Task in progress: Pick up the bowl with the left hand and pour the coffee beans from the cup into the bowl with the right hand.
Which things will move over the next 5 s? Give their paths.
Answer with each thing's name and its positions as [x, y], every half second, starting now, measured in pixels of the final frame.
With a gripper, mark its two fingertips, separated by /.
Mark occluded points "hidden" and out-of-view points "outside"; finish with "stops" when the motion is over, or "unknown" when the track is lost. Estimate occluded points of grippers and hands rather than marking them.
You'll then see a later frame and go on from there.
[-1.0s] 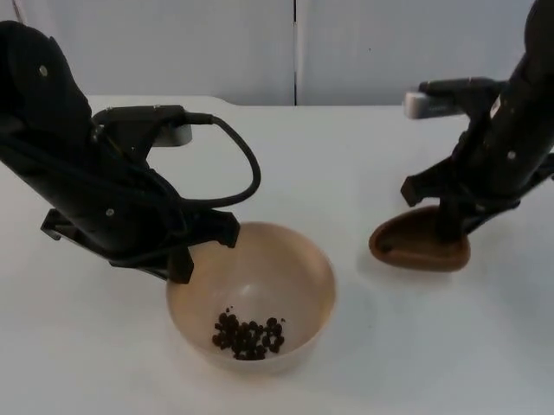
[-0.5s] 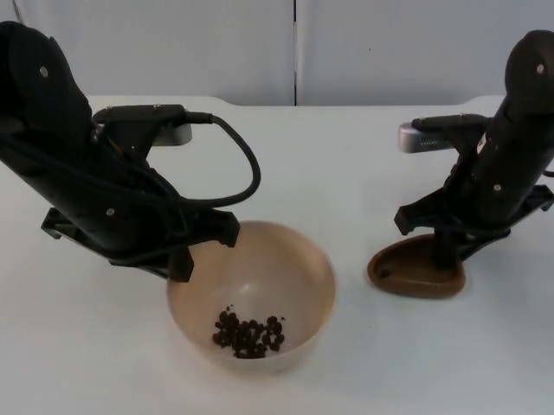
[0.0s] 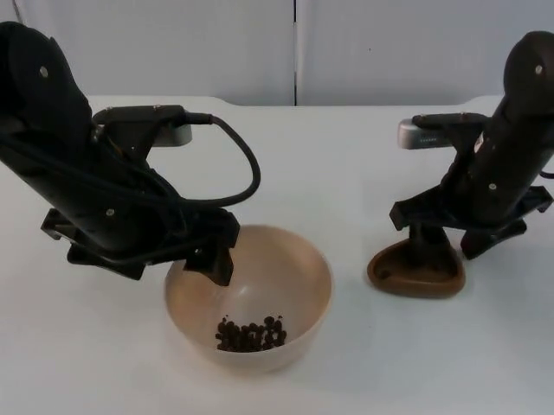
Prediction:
robot's left gripper: [153, 274]/[220, 277] [151, 217]/[223, 218] [116, 69]/[199, 62] [78, 12]/outside outside outside outside outside stops
robot's right gripper: [420, 262]/[459, 257] [416, 181]/[473, 175] [465, 53]/[530, 50] outside outside outside stops

